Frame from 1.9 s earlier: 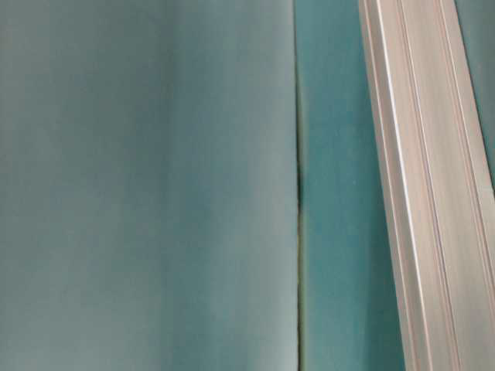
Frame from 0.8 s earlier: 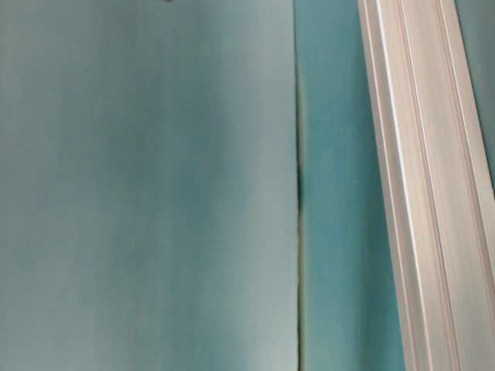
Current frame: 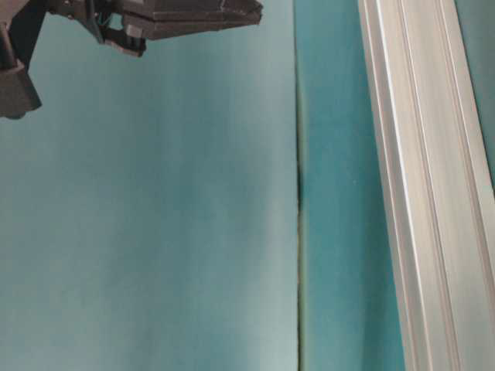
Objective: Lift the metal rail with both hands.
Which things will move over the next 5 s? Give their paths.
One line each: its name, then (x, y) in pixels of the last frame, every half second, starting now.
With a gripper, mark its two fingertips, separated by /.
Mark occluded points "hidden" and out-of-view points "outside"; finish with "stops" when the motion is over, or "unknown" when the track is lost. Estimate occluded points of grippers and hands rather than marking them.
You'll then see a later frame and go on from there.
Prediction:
silver metal rail: (438, 188) (438, 188) (438, 188) (438, 188) (438, 188) (438, 188) (438, 188) (438, 188) (438, 188) (378, 187) (281, 186)
right gripper: (260, 17)/(262, 7) (267, 50)/(268, 43) (277, 47)/(278, 41) (309, 44)/(310, 38) (343, 40)/(342, 34) (382, 31)/(378, 26) (402, 29)/(393, 26) (402, 29)/(393, 26) (402, 22)/(397, 20) (352, 18)/(349, 16) (269, 16)/(267, 14)

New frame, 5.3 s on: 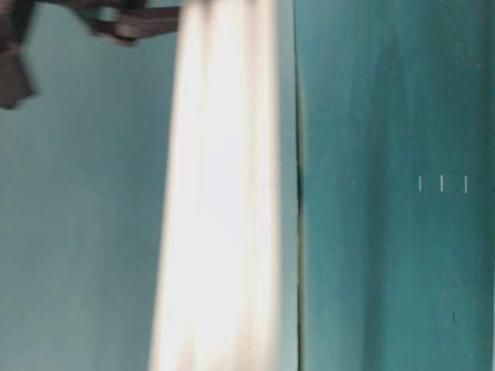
silver metal rail: (223, 185) (144, 185) (65, 185) (3, 185) hidden hidden hidden (192, 185) (301, 184) (370, 182) (408, 189)

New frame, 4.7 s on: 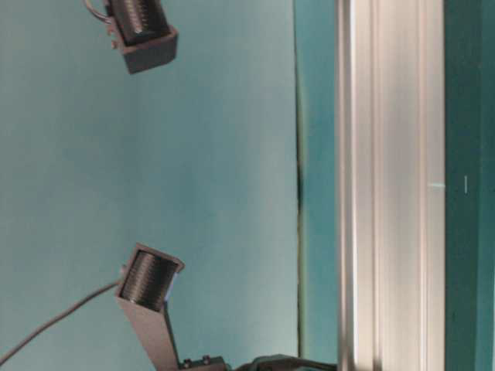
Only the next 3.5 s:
silver metal rail: (391, 185) (418, 192) (430, 189) (435, 189) (439, 189) stops

